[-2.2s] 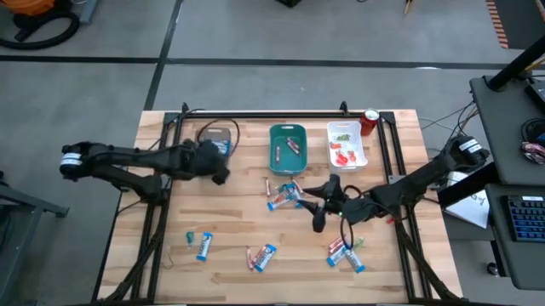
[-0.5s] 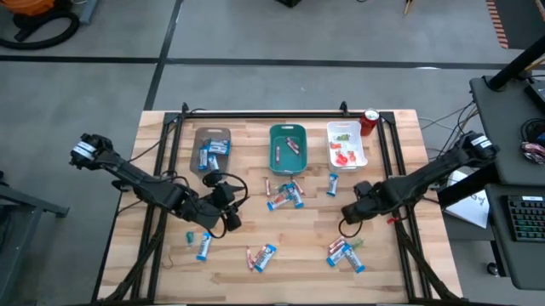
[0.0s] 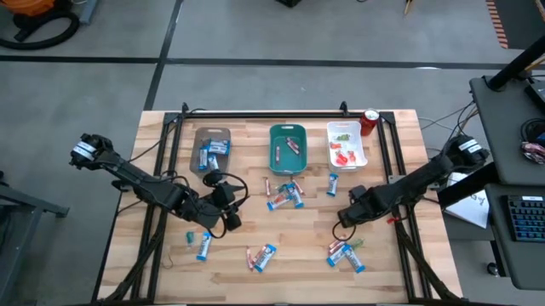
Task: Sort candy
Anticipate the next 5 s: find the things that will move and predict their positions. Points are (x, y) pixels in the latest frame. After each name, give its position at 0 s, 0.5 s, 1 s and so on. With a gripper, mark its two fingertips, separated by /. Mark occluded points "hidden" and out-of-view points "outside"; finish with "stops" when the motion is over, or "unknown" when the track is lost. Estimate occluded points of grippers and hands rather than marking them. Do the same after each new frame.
robot's left gripper: (246, 187)/(249, 195) (247, 187)/(250, 194) (248, 187)/(251, 195) (249, 191)/(252, 198) (249, 191)/(252, 198) (250, 208)/(252, 215) (232, 219)/(235, 225) (219, 229)/(223, 234) (206, 245)/(211, 249) (193, 234)/(198, 237) (188, 233)/(194, 236)
robot's right gripper: (355, 217)/(363, 215) (356, 217)/(356, 216) (334, 189)/(334, 189) (344, 143)/(344, 143) (345, 142)/(350, 140) (327, 153)/(333, 149) (320, 185)/(323, 179) (322, 190)/(325, 184) (320, 186)/(324, 180) stops

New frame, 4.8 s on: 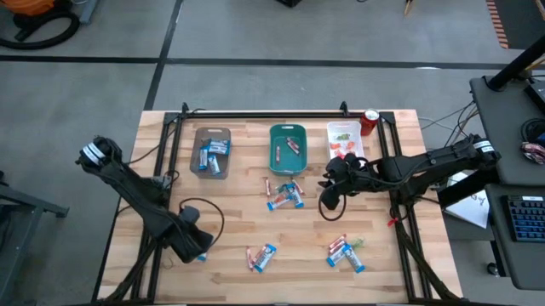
teal wrapped candy: hidden hidden hidden (235, 215) (252, 217) (271, 207) (272, 196) (272, 195) (272, 195) (306, 164) hidden
robot's left gripper: (189, 234)/(195, 237) (186, 232)/(192, 235) (191, 234)/(191, 234) (225, 222)/(225, 222) (255, 209)/(255, 209) (274, 199)/(274, 199) (271, 189)/(271, 189) (274, 190)/(274, 190) (274, 191)/(275, 192) (266, 184)/(271, 193) (265, 185)/(270, 194)
robot's right gripper: (320, 183)/(323, 177) (317, 183)/(321, 177) (316, 184)/(320, 178) (309, 185)/(312, 179) (298, 204)/(298, 196) (279, 213)/(280, 204) (275, 204)/(279, 194) (270, 202)/(274, 192) (273, 196)/(273, 196) (304, 169)/(304, 168) (345, 144)/(347, 143)

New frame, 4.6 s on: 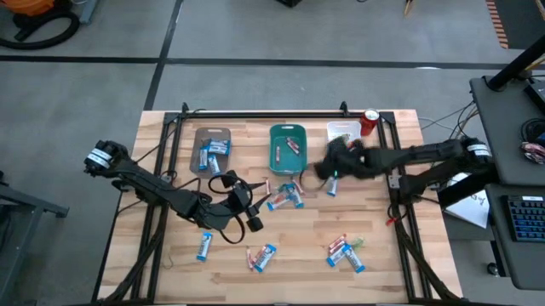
pink candy roll: (267, 187) (267, 187) (267, 187) (267, 187) (267, 187) (267, 187) (268, 187) (270, 184) (274, 177) (278, 170) (281, 161)
robot's left gripper: (265, 184)/(270, 193) (265, 185)/(270, 194) (272, 211)/(273, 221) (275, 208)/(277, 222) (272, 200)/(275, 214) (260, 183)/(268, 192) (264, 184)/(271, 191) (265, 188)/(267, 190) (255, 191)/(256, 192) (268, 174)/(268, 175) (272, 154)/(272, 155)
robot's right gripper: (327, 153)/(327, 153) (344, 144)/(348, 143) (323, 160)/(329, 155) (320, 191)/(325, 185) (326, 204)/(331, 199) (326, 204)/(331, 199) (325, 203)/(330, 197) stops

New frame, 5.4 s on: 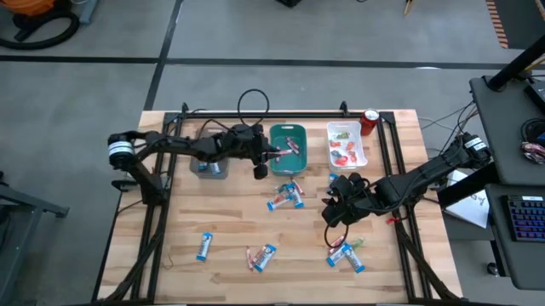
blue wrapped candy bar: (332, 184) (332, 184) (332, 184) (332, 184) (332, 184) (332, 184) (332, 184) hidden hidden hidden (300, 210)
robot's left gripper: (279, 153)/(280, 155) (285, 153)/(286, 157) (281, 158)/(282, 166) (266, 189)/(266, 198) (247, 188)/(248, 198) (243, 184)/(244, 193) (243, 184)/(245, 193) (243, 184)/(245, 193) (243, 184)/(245, 193) (249, 192)/(251, 201) (269, 210)/(269, 220)
robot's right gripper: (323, 200)/(328, 194) (323, 200)/(328, 194) (324, 209)/(329, 204) (335, 220)/(341, 216) (350, 212)/(356, 209) (339, 195)/(346, 192) (332, 188)/(340, 186) (327, 187)/(334, 185) (331, 189)/(335, 188) (326, 194)/(327, 194) (299, 214)/(299, 214)

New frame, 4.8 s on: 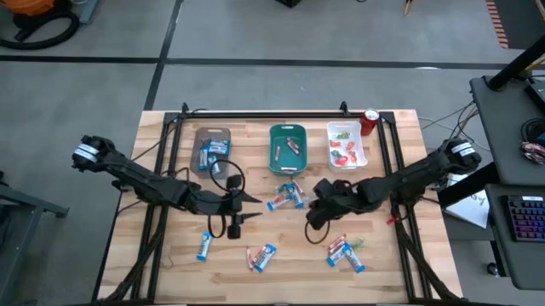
blue wrapped candy bar: (308, 202) (287, 223) (286, 223) (280, 214) (248, 183) (216, 149) (215, 154) (213, 159) hidden (213, 162) (213, 162)
robot's left gripper: (262, 203)/(262, 213) (276, 216)/(275, 226) (282, 216)/(281, 225) (281, 219)/(281, 219) (240, 176)/(240, 176) (203, 143)/(203, 143) (202, 143)/(202, 143) (200, 142)/(204, 144) (215, 149)/(220, 154) (241, 182)/(244, 189) (251, 193)/(253, 200)
robot's right gripper: (311, 204)/(312, 204) (290, 225)/(290, 224) (289, 226)/(289, 226) (288, 224)/(288, 219) (287, 216)/(289, 206) (286, 215)/(289, 205) (286, 215)/(289, 205) (286, 215)/(289, 205) (288, 215)/(291, 206) (309, 229)/(314, 222) (344, 239)/(350, 234)

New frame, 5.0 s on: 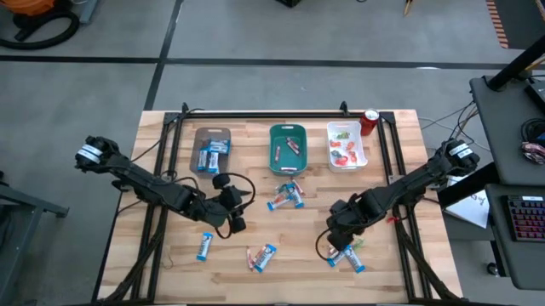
green wrapped candy: (358, 243) hidden hidden hidden hidden hidden (304, 196) (298, 186) (297, 184) hidden hidden
robot's left gripper: (251, 193)/(253, 200) (252, 194)/(254, 200) (252, 194)/(254, 200) (252, 194)/(254, 200) (252, 194)/(254, 200) (256, 196)/(258, 203) (267, 201)/(268, 209) (274, 186)/(277, 198) (281, 184)/(284, 198) (280, 184)/(284, 197) (280, 190)/(284, 203)
robot's right gripper: (344, 239)/(350, 234) (365, 248)/(363, 240) (363, 248)/(362, 240) (363, 246)/(362, 238) (362, 241)/(362, 241) (332, 225)/(332, 224) (302, 195)/(302, 194) (296, 184)/(297, 183) (297, 184)/(297, 184) (297, 184)/(297, 184) (324, 148)/(325, 147)

